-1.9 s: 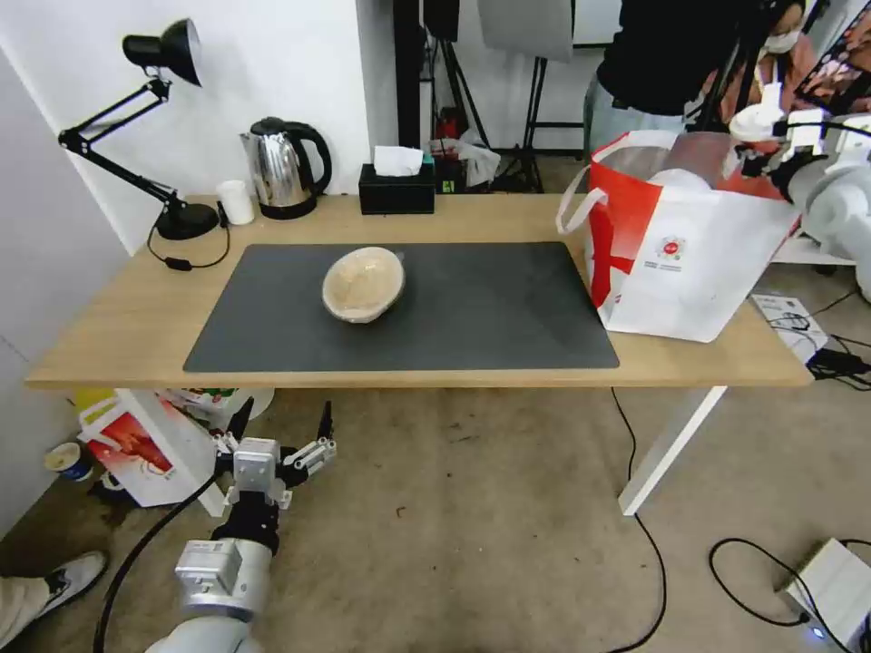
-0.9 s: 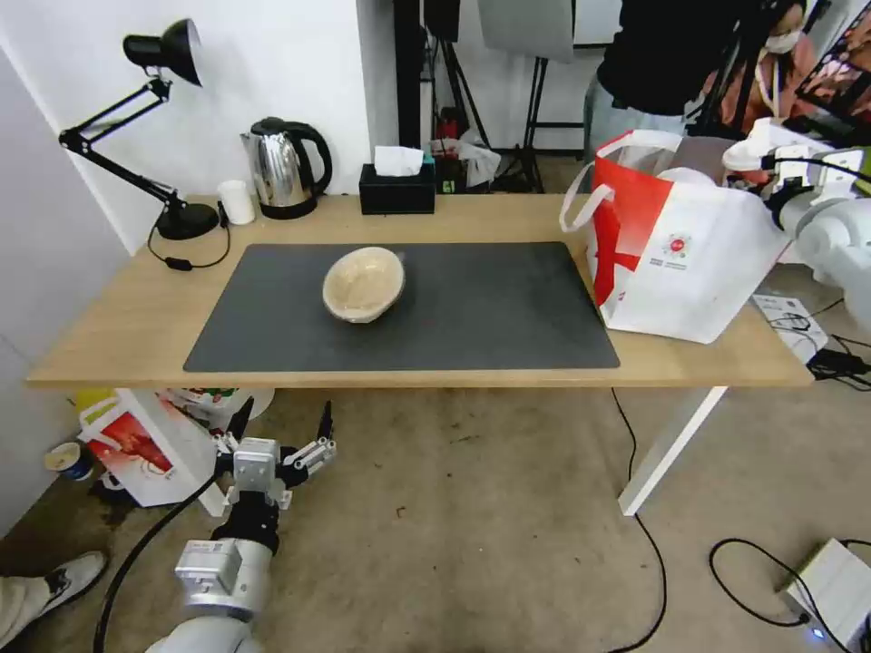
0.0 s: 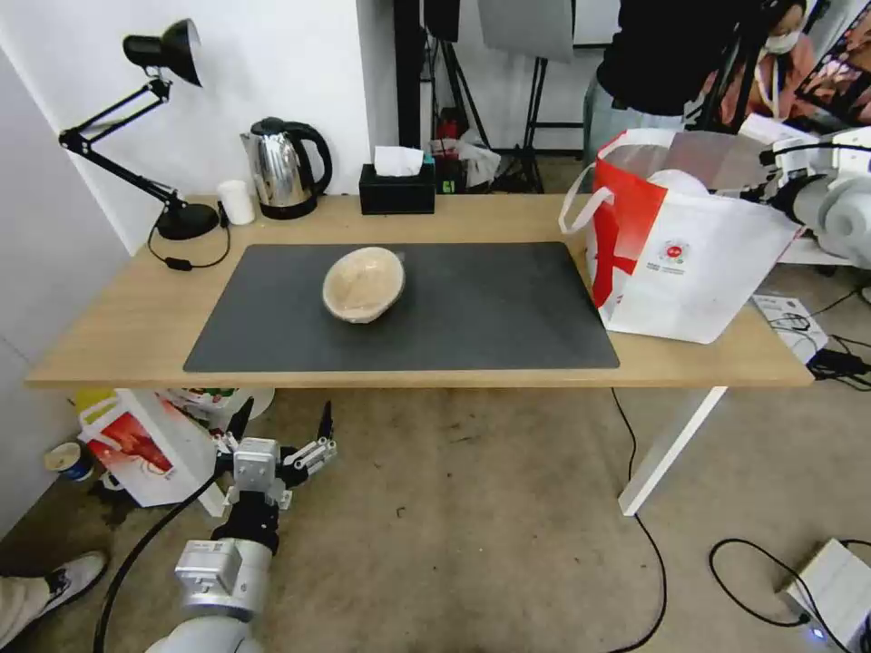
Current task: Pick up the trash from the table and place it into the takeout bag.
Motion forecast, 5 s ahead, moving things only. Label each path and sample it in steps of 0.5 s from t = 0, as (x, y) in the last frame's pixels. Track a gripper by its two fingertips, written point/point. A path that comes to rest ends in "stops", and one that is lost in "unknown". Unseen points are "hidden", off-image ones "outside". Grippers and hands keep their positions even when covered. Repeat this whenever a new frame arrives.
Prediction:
robot's right gripper: (768, 177)/(704, 191) (761, 171)/(698, 186) (793, 105)/(722, 118) (845, 13)/(761, 17) (769, 105)/(685, 103) (686, 268)/(605, 270) (611, 356)/(525, 366) (579, 395)/(500, 407) stops

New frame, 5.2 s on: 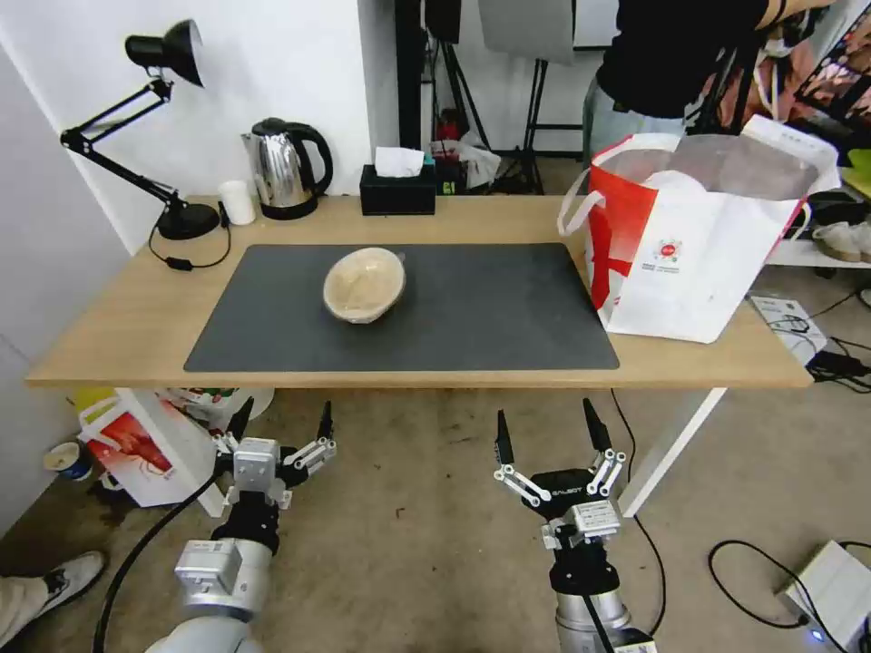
robot's left gripper: (255, 401)/(328, 405) (251, 394)/(326, 396) (211, 356)/(301, 344) (224, 355)/(301, 337) (268, 384)/(320, 352) (245, 353)/(282, 312) (249, 333)/(274, 284) (254, 329)/(282, 283) (260, 325)/(295, 282) (293, 314)/(323, 270) (300, 311)/(330, 268)

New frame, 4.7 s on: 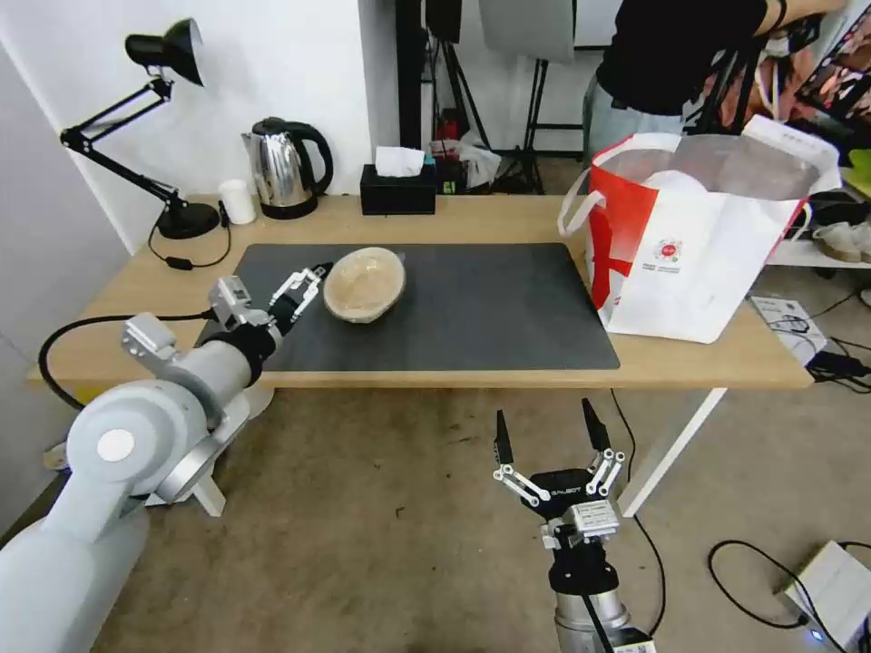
beige paper bowl: (363, 284) (363, 284) (363, 284) (363, 284) (363, 284) (363, 284) (363, 284) (363, 284) (368, 283) (378, 281) (385, 278)
robot's left gripper: (302, 312)/(332, 268) (286, 313)/(319, 271) (285, 316)/(318, 275) (300, 319)/(333, 280) (314, 314)/(347, 276) (322, 313)/(356, 276) (321, 316)/(353, 279) (331, 313)/(364, 277) (339, 312)/(365, 284) (353, 298)/(360, 290) (352, 294)/(352, 294)

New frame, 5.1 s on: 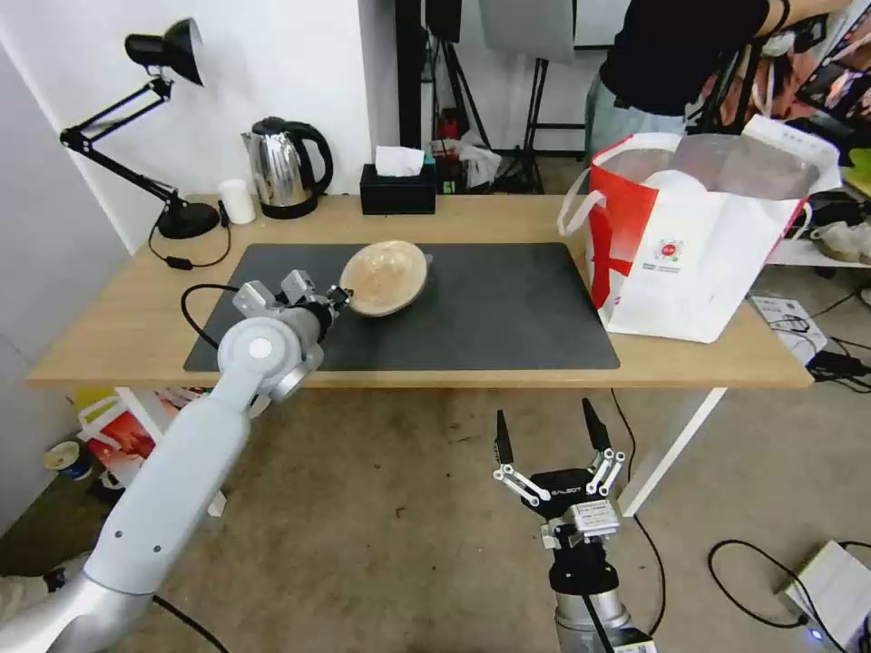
beige paper bowl: (384, 278) (382, 260) (419, 154) (494, 103) (565, 63) (616, 53) (648, 61) (675, 75) (667, 108) (660, 136) (653, 144)
robot's left gripper: (351, 294)/(351, 294) (350, 281)/(350, 281) (386, 169)/(386, 169) (460, 110)/(460, 110) (524, 74)/(524, 74) (573, 65)/(573, 65) (597, 77)/(597, 77) (619, 87)/(620, 87) (619, 124)/(619, 124) (603, 148)/(603, 148) (596, 153)/(596, 153)

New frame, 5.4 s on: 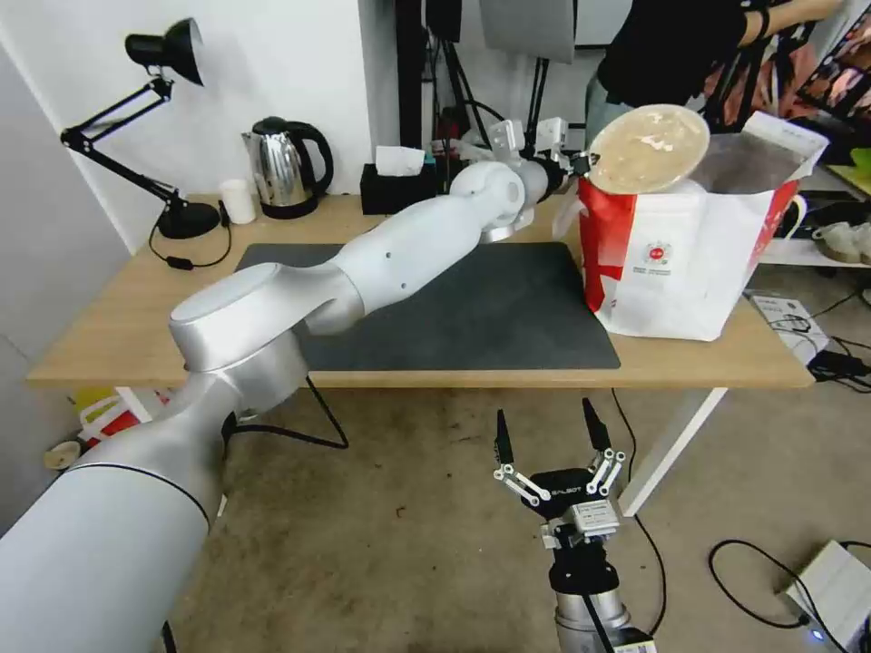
robot's left gripper: (597, 162)/(597, 162) (597, 167)/(604, 166) (584, 164)/(621, 156) (580, 160)/(637, 150) (579, 155)/(638, 144) (535, 152)/(592, 141) (474, 111)/(528, 93) (310, 91)/(365, 80) (197, 148)/(264, 153) (172, 239)/(262, 247) (184, 302)/(274, 300)

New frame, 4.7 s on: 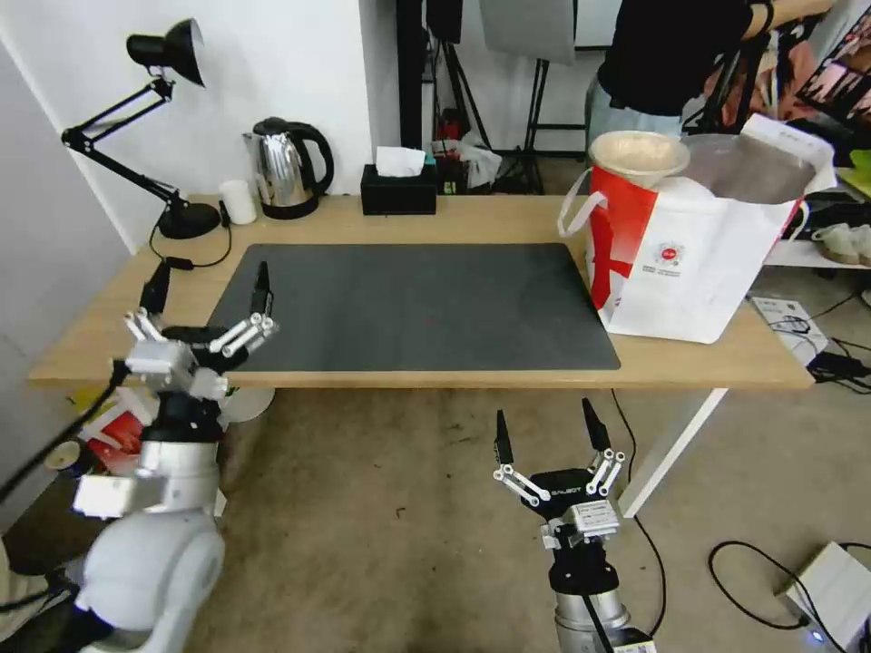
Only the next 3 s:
robot's left gripper: (172, 266)/(264, 269) (197, 345)/(278, 336) (212, 427)/(287, 412) (222, 431)/(296, 421) (227, 417)/(301, 412) (224, 412)/(298, 406) unknown

